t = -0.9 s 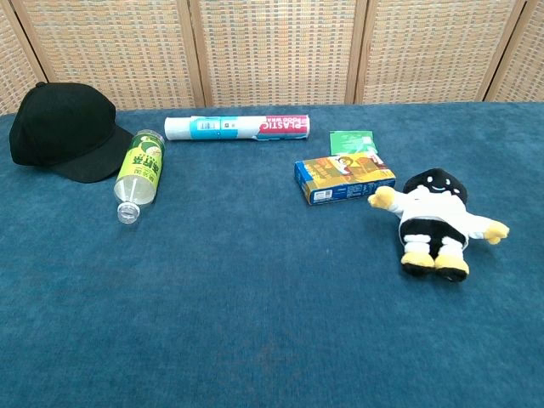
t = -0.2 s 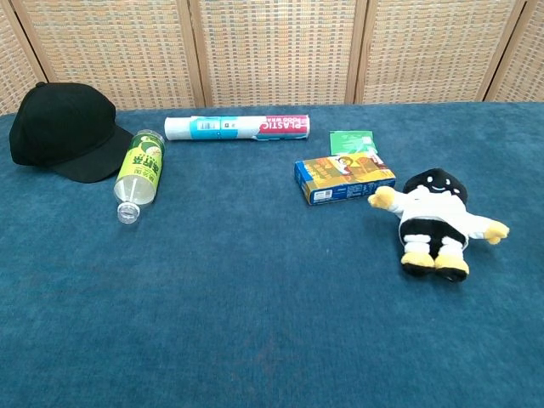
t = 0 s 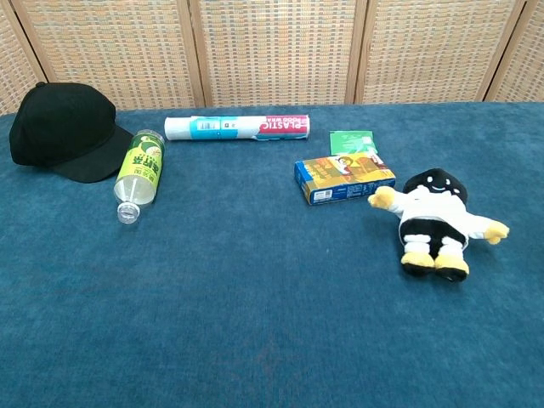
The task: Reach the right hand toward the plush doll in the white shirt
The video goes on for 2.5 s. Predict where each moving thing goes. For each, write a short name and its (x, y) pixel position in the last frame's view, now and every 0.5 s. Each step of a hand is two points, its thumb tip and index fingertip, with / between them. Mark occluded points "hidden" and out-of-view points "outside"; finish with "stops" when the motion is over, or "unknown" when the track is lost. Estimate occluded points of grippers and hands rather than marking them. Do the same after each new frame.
right robot hand: outside (542, 217)/(534, 159) (511, 248)/(490, 200) (507, 244)/(490, 204) (499, 247)/(485, 212) (494, 247)/(491, 223)

